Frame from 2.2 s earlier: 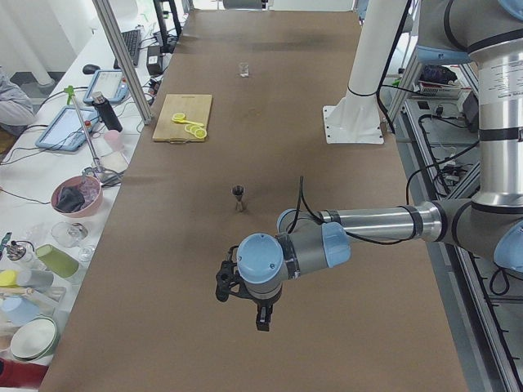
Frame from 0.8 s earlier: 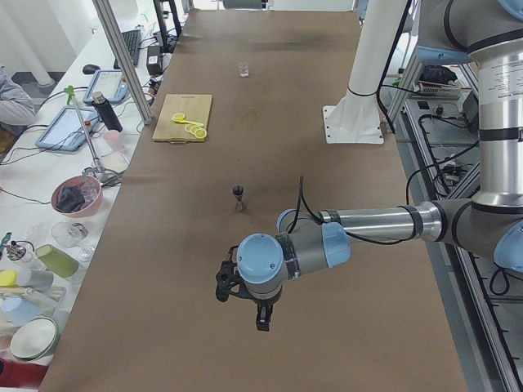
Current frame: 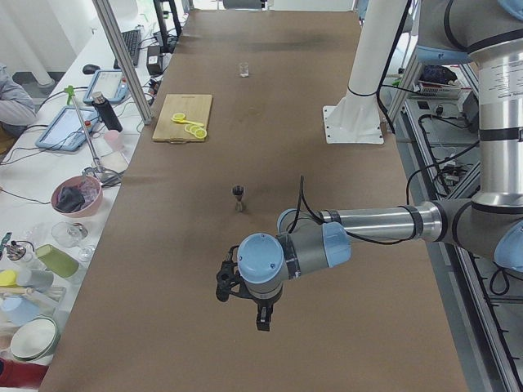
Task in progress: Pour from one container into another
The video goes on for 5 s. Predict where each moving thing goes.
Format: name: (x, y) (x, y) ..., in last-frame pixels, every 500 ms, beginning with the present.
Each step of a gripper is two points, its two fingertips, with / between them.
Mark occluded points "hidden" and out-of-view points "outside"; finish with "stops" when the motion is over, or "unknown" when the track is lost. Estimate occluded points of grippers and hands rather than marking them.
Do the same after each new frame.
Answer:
robot's left gripper: (266, 320)/(270, 285) (269, 321)/(273, 286) (272, 324)/(275, 290) (274, 326)/(276, 292) (269, 325)/(273, 291) (252, 293)/(261, 261) (243, 270)/(254, 241) (234, 244)/(254, 223) (230, 225)/(254, 210) (234, 208)/(259, 200) (244, 191)/(268, 188)
robot's right gripper: (264, 13)/(266, 7) (264, 12)/(266, 6) (263, 13)/(265, 7) (261, 15)/(262, 9) (252, 13)/(252, 7) (251, 21)/(249, 15) (251, 23)/(246, 18) (253, 26)/(246, 22) (259, 38)/(248, 35) (261, 47)/(247, 45) (260, 52)/(246, 50)

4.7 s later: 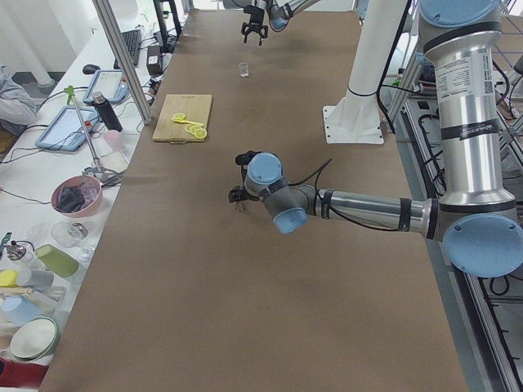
robot's left gripper: (239, 200)/(263, 196) (245, 187)/(267, 182) (239, 184)/(258, 176) (238, 176)/(254, 167) (240, 181)/(252, 169) (243, 183)/(253, 170) (254, 187)/(264, 171) (264, 190)/(274, 174) (268, 196)/(273, 179) (269, 203)/(272, 185) (269, 207)/(271, 189)
robot's right gripper: (260, 50)/(247, 48) (261, 54)/(247, 53) (261, 59)/(246, 58) (256, 61)/(241, 60) (254, 63)/(239, 62) (252, 64)/(237, 63) (248, 64)/(233, 64) (249, 68)/(234, 68) (251, 71)/(237, 72) stops

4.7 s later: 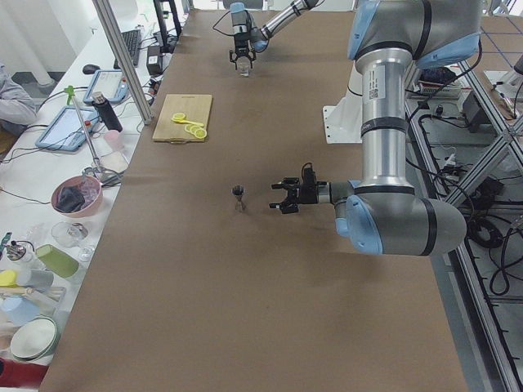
steel jigger: (239, 198) (239, 198) (239, 198) (239, 198) (238, 187) (237, 158) (237, 129) (237, 104) (241, 87) (245, 70) (246, 65)
small clear glass cup: (244, 69) (244, 69) (244, 69) (243, 67) (241, 64) (238, 59) (235, 54) (232, 49) (229, 44) (226, 40) (222, 37)
robot's left gripper: (269, 205)/(272, 188) (266, 209)/(268, 192) (252, 209)/(253, 193) (236, 210)/(236, 195) (232, 204)/(232, 200) (230, 192)/(230, 189) (227, 148)/(228, 145) (231, 106)/(233, 104) (235, 83)/(237, 81) (239, 71)/(242, 69) (242, 68)/(245, 66)
robot's right gripper: (253, 72)/(239, 74) (253, 73)/(240, 74) (252, 74)/(241, 75) (249, 73)/(242, 74) (244, 65)/(236, 66) (240, 58)/(232, 59) (239, 56)/(231, 57) (238, 56)/(231, 57) (235, 54)/(227, 54) (231, 47)/(223, 47) (227, 44)/(218, 43)

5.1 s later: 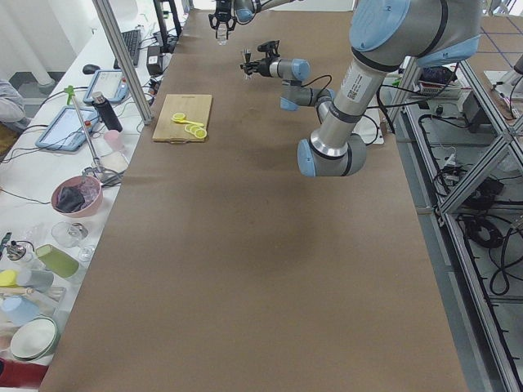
small clear glass cup: (221, 37) (224, 39) (232, 39) (239, 39) (241, 40) (243, 42) (246, 43) (249, 45) (250, 47) (249, 48) (247, 50)
robot's right gripper: (226, 44)/(217, 43) (229, 46)/(220, 45) (239, 46)/(229, 46) (244, 46)/(234, 45) (249, 49)/(239, 50) (249, 49)/(239, 49) (250, 46)/(240, 47) (253, 48)/(243, 49) (257, 51)/(247, 53) (255, 52)/(245, 53) (253, 53)/(243, 55)

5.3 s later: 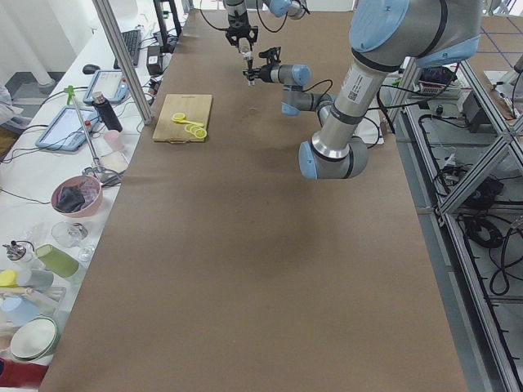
robot's right gripper: (252, 54)/(242, 56) (252, 53)/(242, 54) (255, 51)/(245, 53) (257, 51)/(247, 54) (259, 52)/(249, 54) (259, 54)/(249, 57) (259, 55)/(249, 58) (259, 53)/(250, 56) (259, 50)/(250, 53) stops

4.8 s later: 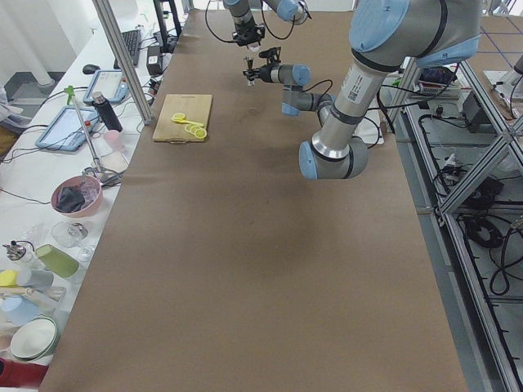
small clear glass cup: (253, 45) (253, 48) (253, 51) (253, 50) (253, 49) (252, 47) (250, 45) (245, 42) (245, 38) (247, 33) (248, 30)
robot's right gripper: (260, 47)/(250, 51) (259, 49)/(249, 53) (259, 51)/(249, 55) (259, 49)/(250, 53) (259, 48)/(250, 52) (257, 46)/(248, 50) (256, 45)/(246, 49) (252, 44)/(243, 48) (248, 45)/(238, 48) (249, 40)/(240, 43) (254, 34)/(244, 36)

